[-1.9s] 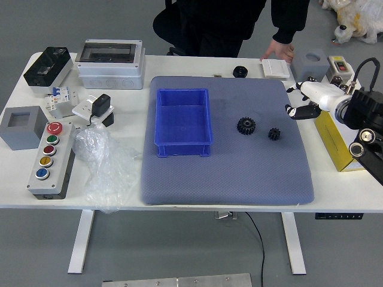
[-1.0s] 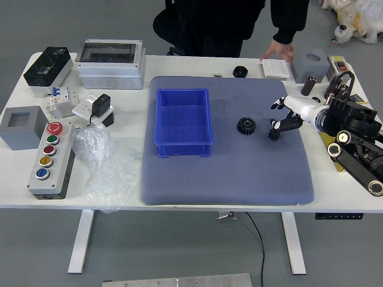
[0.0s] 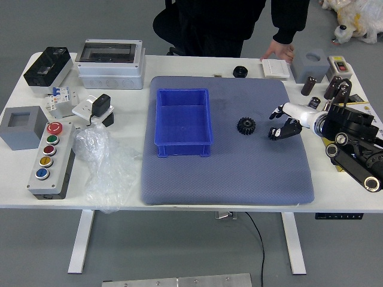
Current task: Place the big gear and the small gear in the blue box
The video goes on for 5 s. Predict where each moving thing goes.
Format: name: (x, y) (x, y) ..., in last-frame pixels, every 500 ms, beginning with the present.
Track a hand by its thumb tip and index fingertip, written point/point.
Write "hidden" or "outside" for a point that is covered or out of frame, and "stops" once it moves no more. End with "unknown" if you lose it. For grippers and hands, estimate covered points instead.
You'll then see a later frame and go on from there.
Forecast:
small black gear: (274, 134) (274, 134) (274, 134) (274, 134) (274, 134) (274, 134) (276, 132) (280, 122) (278, 107) (257, 96) (231, 93)
white and black robot hand: (271, 130)/(271, 118) (273, 134)/(271, 120) (275, 137)/(271, 124) (275, 139)/(271, 126) (275, 138)/(273, 126) (276, 139)/(273, 127) (277, 137)/(274, 125) (282, 128)/(279, 116) (281, 113)/(278, 100) (260, 104)/(256, 89) (235, 101)/(229, 85)

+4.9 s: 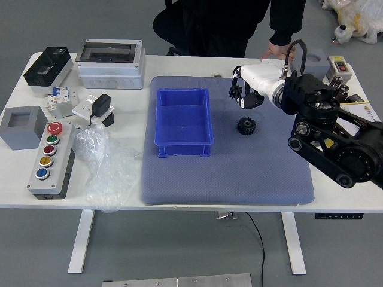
small black gear: (235, 92) (212, 97) (193, 103) (187, 108) (184, 110) (181, 122) (179, 129) stops
white and black robot hand: (240, 100)/(234, 84) (216, 105)/(211, 89) (197, 111)/(191, 96) (191, 114)/(185, 100) (188, 116)/(183, 102) (185, 122)/(184, 107) (186, 121)/(190, 103) (199, 114)/(204, 94) (219, 112)/(226, 92) (229, 116)/(236, 98) (235, 120)/(239, 103)

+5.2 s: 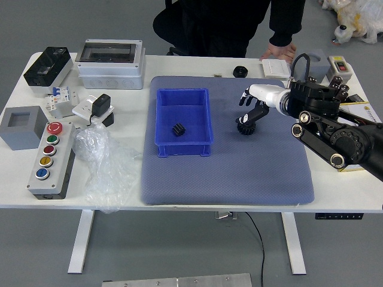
white and black robot hand: (237, 121)/(241, 105) (241, 120)/(240, 104) (242, 122)/(240, 104) (244, 124)/(240, 105) (246, 126)/(241, 107) (247, 127)/(242, 108) (247, 129)/(243, 111) (248, 131)/(244, 113) (248, 132)/(245, 114) (247, 132)/(246, 117) (247, 131)/(247, 116)

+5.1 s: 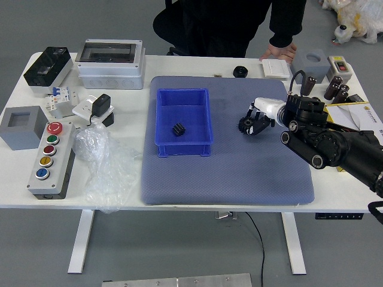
small black gear: (179, 129) (179, 129) (179, 129) (179, 129) (179, 129) (179, 129) (179, 129) (179, 129) (179, 129) (172, 125) (171, 124)
big black gear: (247, 125) (251, 121) (255, 117) (258, 108) (257, 92) (233, 85) (206, 94) (192, 101) (184, 109) (195, 135) (198, 139)
white and black robot hand: (247, 130)/(248, 116) (250, 126)/(251, 113) (253, 121)/(255, 108) (257, 112)/(259, 98) (256, 98)/(257, 82) (233, 92)/(233, 73) (206, 102)/(205, 83) (192, 109)/(191, 91) (185, 116)/(183, 98) (179, 121)/(182, 98) (186, 116)/(191, 89)

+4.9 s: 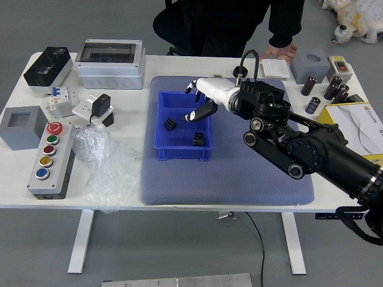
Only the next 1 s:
white and black robot hand: (183, 119)/(187, 92) (199, 105)/(206, 77) (217, 91)/(226, 74)

